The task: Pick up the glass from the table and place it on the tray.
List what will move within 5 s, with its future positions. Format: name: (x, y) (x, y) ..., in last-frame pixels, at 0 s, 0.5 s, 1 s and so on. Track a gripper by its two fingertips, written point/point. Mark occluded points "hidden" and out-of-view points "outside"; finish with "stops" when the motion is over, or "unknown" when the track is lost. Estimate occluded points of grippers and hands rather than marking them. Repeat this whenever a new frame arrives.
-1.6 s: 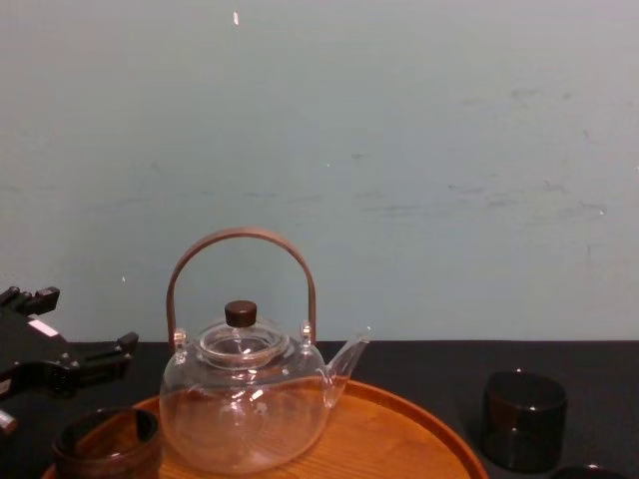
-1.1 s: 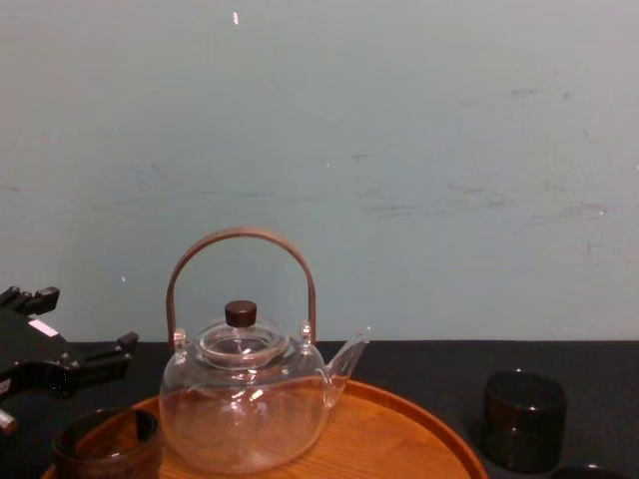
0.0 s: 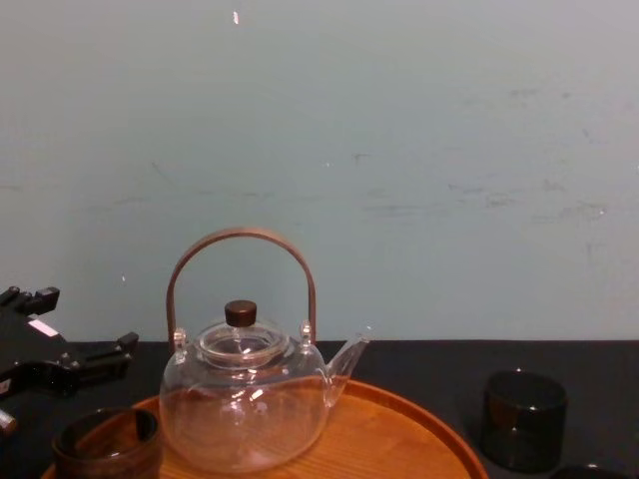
smoked glass cup: (590, 474) (593, 473) (597, 464) (563, 439) (491, 431) (425, 430) (385, 454) (365, 467) (365, 469) (364, 472) (363, 474)
right gripper: outside outside (569, 477)/(613, 446) (525, 449)/(573, 400) (453, 444)/(500, 391) (387, 447)/(433, 391) (349, 477)/(393, 424) (329, 477)/(372, 447) (329, 477)/(372, 456) (329, 477)/(372, 465) (329, 477)/(372, 470)

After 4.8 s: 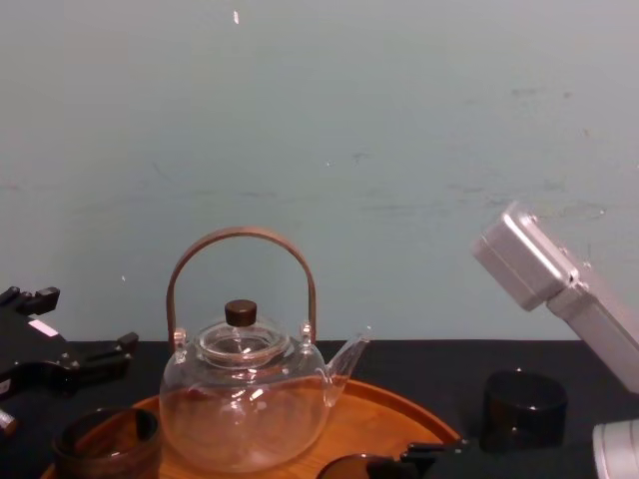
right gripper: (329, 477)/(371, 471) (329, 477)/(373, 468) (345, 477)/(387, 464) (419, 477)/(450, 471) (509, 477)/(528, 452) (530, 463)/(566, 434) (551, 447)/(603, 416) (547, 435)/(599, 405) (526, 426)/(568, 398) (509, 421)/(548, 394) (492, 419)/(535, 391)

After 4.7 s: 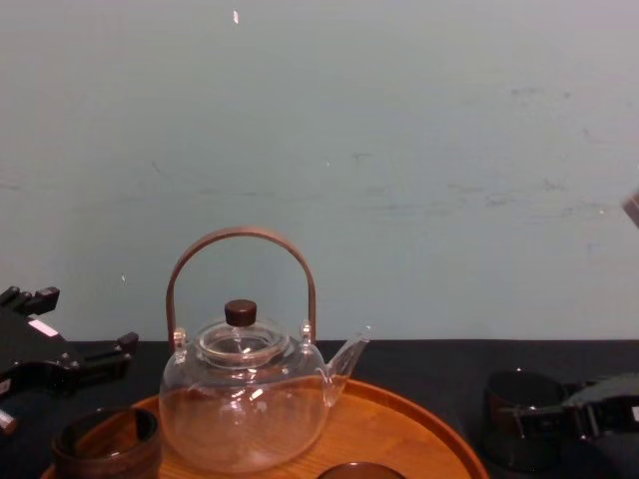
smoked glass cup: (524, 420) (519, 420) (519, 420) (517, 420) (520, 412) (513, 363) (450, 360) (404, 370) (392, 396) (393, 414) (397, 422)
right gripper: (503, 420)/(543, 393) (484, 418)/(529, 390) (484, 420)/(527, 391) (487, 418)/(528, 390) (493, 411)/(540, 384) (486, 362)/(538, 334) (424, 361)/(475, 329) (378, 372)/(427, 337) (365, 399)/(413, 363) (368, 417)/(414, 380) (371, 427)/(420, 389)

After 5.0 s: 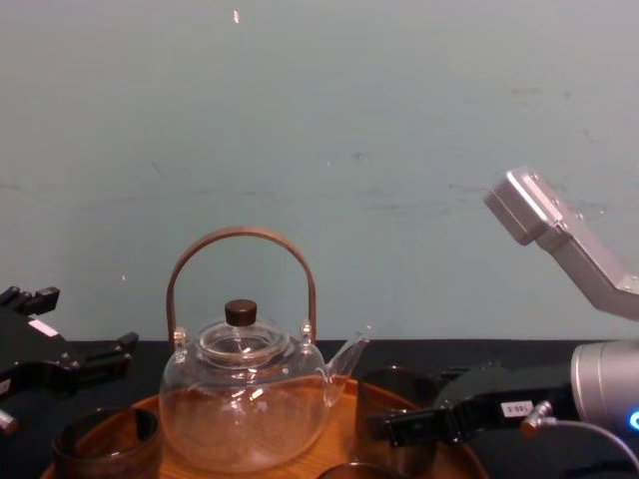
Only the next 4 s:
right gripper: (371, 427)/(420, 389) (370, 427)/(421, 387) (372, 426)/(423, 386) (395, 423)/(445, 382) (450, 410)/(498, 369) (510, 378)/(564, 343) (560, 347)/(622, 320) (584, 349)/(637, 321) (587, 351)/(637, 323)

